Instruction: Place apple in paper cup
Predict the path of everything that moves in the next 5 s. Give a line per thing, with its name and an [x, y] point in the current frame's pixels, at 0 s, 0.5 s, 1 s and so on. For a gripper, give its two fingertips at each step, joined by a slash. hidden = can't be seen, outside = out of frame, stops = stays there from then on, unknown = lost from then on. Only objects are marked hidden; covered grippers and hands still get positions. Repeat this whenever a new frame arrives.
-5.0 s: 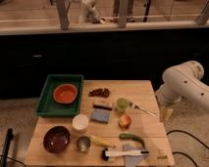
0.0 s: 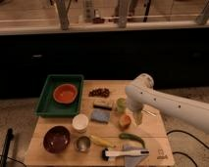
red-yellow apple: [125, 121] [125, 121] [125, 121] [125, 121] [125, 121] [126, 120] [127, 117] [123, 114] [119, 111] [115, 109] [111, 106]
robot's right gripper: [138, 124]/[125, 106] [139, 125]/[124, 107] [137, 126]/[119, 111] [136, 128]/[117, 116] [133, 129]/[118, 121] [129, 125]/[125, 124] [128, 121]/[126, 120] [125, 118]/[124, 117] [123, 115]/[122, 114] [117, 112]/[115, 111] [110, 110]/[108, 109]

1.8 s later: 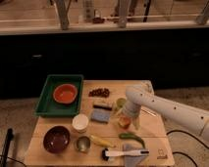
red-yellow apple: [125, 121] [125, 122] [127, 118] [124, 115] [121, 113] [117, 110] [113, 107] [110, 106] [108, 107] [106, 108] [104, 108]
robot's right gripper: [136, 129]/[117, 119] [130, 127]/[123, 123] [128, 122]/[126, 122] [127, 119]/[126, 118] [124, 116]/[123, 116] [120, 113]/[118, 112] [112, 111]/[111, 110] [107, 109]/[106, 109] [104, 109]/[102, 108] [100, 109]/[99, 108] [99, 109]/[97, 109]

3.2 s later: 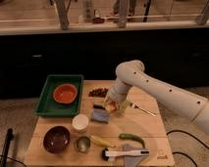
red-yellow apple: [111, 106] [109, 107] [107, 107] [105, 108] [103, 109] [101, 109] [100, 110] [98, 111] [96, 111] stops
robot's right gripper: [110, 110]/[108, 109] [106, 109]/[105, 108] [102, 109]/[101, 108] [100, 109]/[98, 108] [98, 110]/[96, 109] [97, 112]/[95, 111] [95, 114]/[93, 114] [94, 116]/[92, 115] [94, 116]/[92, 116] stops

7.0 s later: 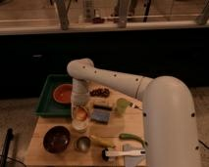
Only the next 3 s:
red-yellow apple: [81, 114] [81, 114] [80, 114] [77, 123] [81, 122] stops
robot's right gripper: [81, 120]/[79, 120] [88, 120]/[72, 121] [93, 118]/[68, 120] [93, 118]/[69, 120] [93, 118]/[69, 119] stops

